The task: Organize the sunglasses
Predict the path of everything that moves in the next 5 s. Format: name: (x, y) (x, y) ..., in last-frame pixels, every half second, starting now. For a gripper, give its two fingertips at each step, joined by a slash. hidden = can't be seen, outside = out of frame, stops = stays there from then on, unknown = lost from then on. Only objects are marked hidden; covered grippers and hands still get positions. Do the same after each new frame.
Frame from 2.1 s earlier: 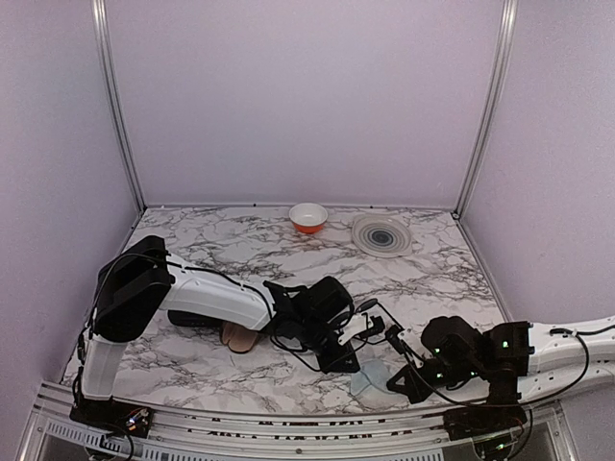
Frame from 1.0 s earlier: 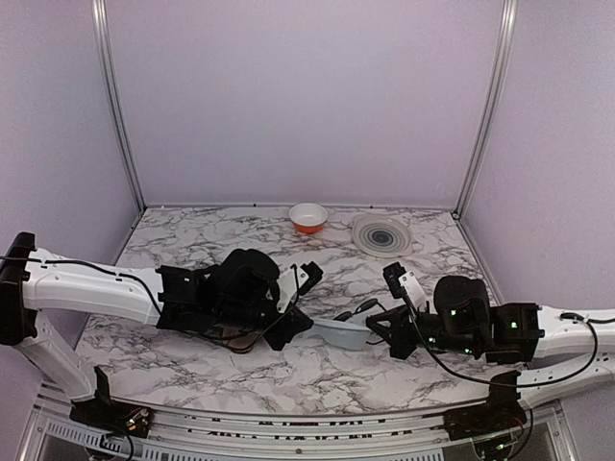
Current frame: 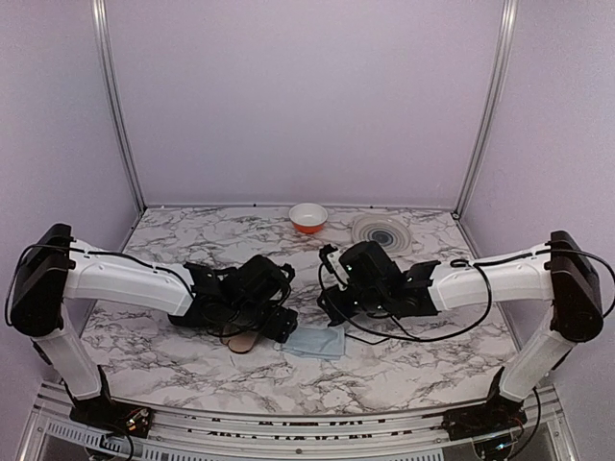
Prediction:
robot's left gripper: (267, 314)/(295, 328) (275, 324)/(293, 345) (277, 343)/(283, 360) (278, 343)/(281, 353) (280, 348)/(280, 349) (277, 356)/(277, 356) (277, 342)/(277, 342) stops
robot's right gripper: (319, 302)/(334, 295) (334, 325)/(345, 313) (343, 352)/(353, 341) (341, 353)/(351, 342) (342, 354)/(351, 344) (338, 364)/(346, 354) (334, 375)/(340, 366) (318, 368)/(324, 360) (318, 360)/(324, 352) (315, 351)/(320, 346) (318, 348)/(318, 348)

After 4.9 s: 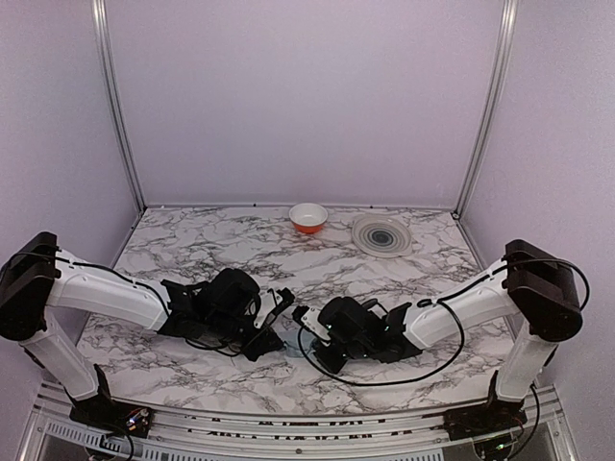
light blue cleaning cloth: (309, 346) (306, 348) (311, 363) (314, 368) (317, 370) (319, 371) (319, 368) stops
robot's left gripper: (281, 346)/(281, 346) (272, 344)/(278, 351) (278, 369)/(281, 378) (294, 352)/(296, 355) (290, 354)/(295, 361) (296, 357)/(296, 357) (294, 342)/(294, 342) (294, 337)/(297, 341) (271, 328)/(282, 346) (254, 295)/(282, 326) (271, 339)/(277, 374)
robot's right gripper: (316, 347)/(316, 347) (331, 358)/(331, 358) (336, 376)/(336, 376) (348, 394)/(348, 394) (348, 394)/(348, 394) (348, 394)/(348, 394) (347, 394)/(347, 394) (343, 395)/(348, 389) (348, 376)/(354, 367) (352, 354)/(361, 343) (354, 304)/(392, 286)

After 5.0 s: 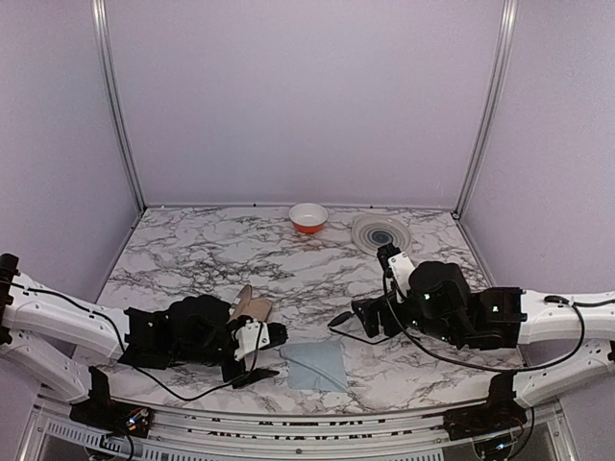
robot's left gripper: (269, 336)/(277, 372) (291, 372)/(287, 394) (294, 380)/(289, 396) (299, 379)/(295, 390) (297, 383)/(297, 384) (292, 385)/(292, 385) (284, 390)/(284, 390) (283, 390)/(283, 390) stops
robot's right gripper: (354, 305)/(391, 287) (359, 313)/(395, 295) (359, 322)/(394, 304) (358, 326)/(394, 307) (358, 328)/(393, 308) (350, 346)/(381, 320) (337, 390)/(351, 354) (333, 400)/(339, 378) (328, 403)/(332, 387) (324, 396)/(325, 393) (327, 395)/(327, 395)

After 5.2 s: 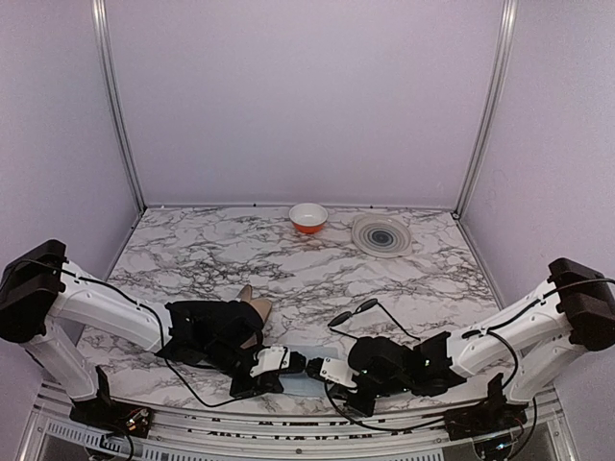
light blue cleaning cloth: (306, 371) (307, 368) (307, 363) (307, 361) (307, 359) stops
robot's left gripper: (281, 391)/(281, 391) (281, 385)/(281, 385) (283, 371)/(283, 371) (283, 365)/(283, 365) (280, 363)/(280, 363) (279, 364)/(279, 364) (279, 361)/(279, 361) (280, 360)/(280, 360) (279, 359)/(279, 359) (287, 347)/(287, 347) (285, 334)/(289, 342)
robot's right gripper: (330, 395)/(330, 395) (329, 381)/(329, 381) (332, 369)/(332, 369) (334, 363)/(334, 363) (332, 359)/(332, 359) (331, 357)/(331, 357) (331, 355)/(331, 355) (331, 354)/(331, 354) (332, 355)/(337, 348) (329, 354)/(334, 346) (326, 360)/(331, 353)

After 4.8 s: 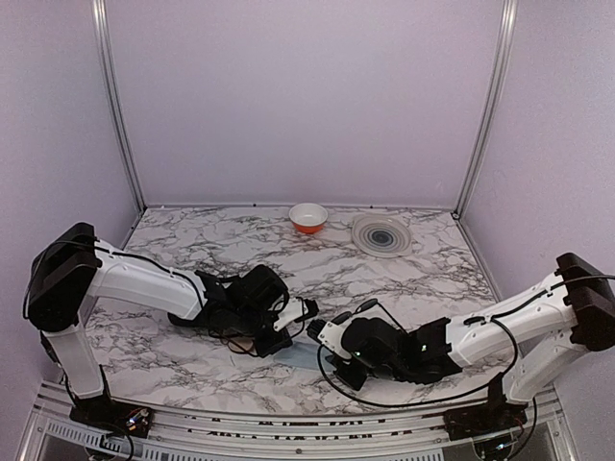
robot's left gripper: (287, 339)/(289, 344) (284, 319)/(293, 336) (275, 326)/(281, 343) (277, 347)/(278, 364) (278, 350)/(279, 367) (278, 353)/(279, 368) (278, 354)/(279, 369) (278, 359)/(278, 373) (282, 358)/(281, 369) (282, 361)/(282, 364) (285, 355)/(285, 355)
robot's right gripper: (328, 359)/(332, 352) (327, 360)/(331, 352) (329, 370)/(335, 359) (331, 377)/(336, 368) (334, 376)/(339, 367) (333, 375)/(337, 365) (331, 371)/(333, 368) (334, 372)/(334, 372) (335, 373)/(335, 373) (335, 373)/(335, 373) (338, 367)/(338, 367)

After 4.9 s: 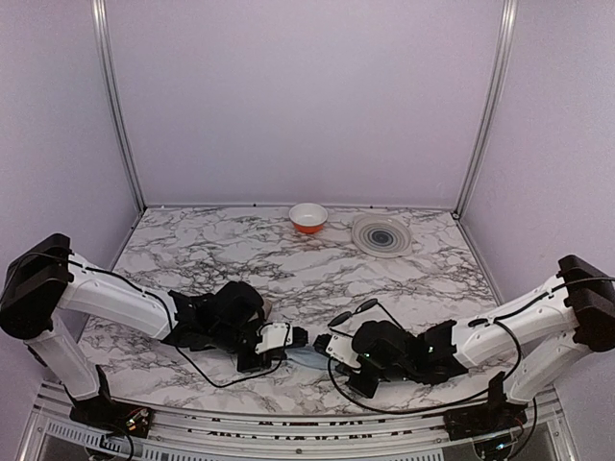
light blue cleaning cloth: (309, 356) (309, 342) (287, 325) (260, 321) (251, 320) (246, 320) (245, 323) (245, 324) stops
robot's left gripper: (284, 358)/(284, 358) (284, 337)/(284, 337) (270, 321)/(270, 321) (246, 322)/(246, 322) (235, 318)/(235, 318) (230, 320)/(230, 320) (230, 326)/(230, 326) (230, 331)/(230, 331) (233, 340)/(233, 340) (236, 342)/(236, 342) (242, 347)/(242, 347)
robot's right gripper: (338, 369)/(338, 369) (335, 339)/(335, 338) (318, 306)/(318, 306) (285, 286)/(285, 286) (263, 281)/(263, 281) (259, 288)/(259, 288) (258, 292)/(258, 292) (254, 292)/(254, 292) (260, 301)/(260, 301) (263, 302)/(263, 302) (267, 304)/(267, 304)

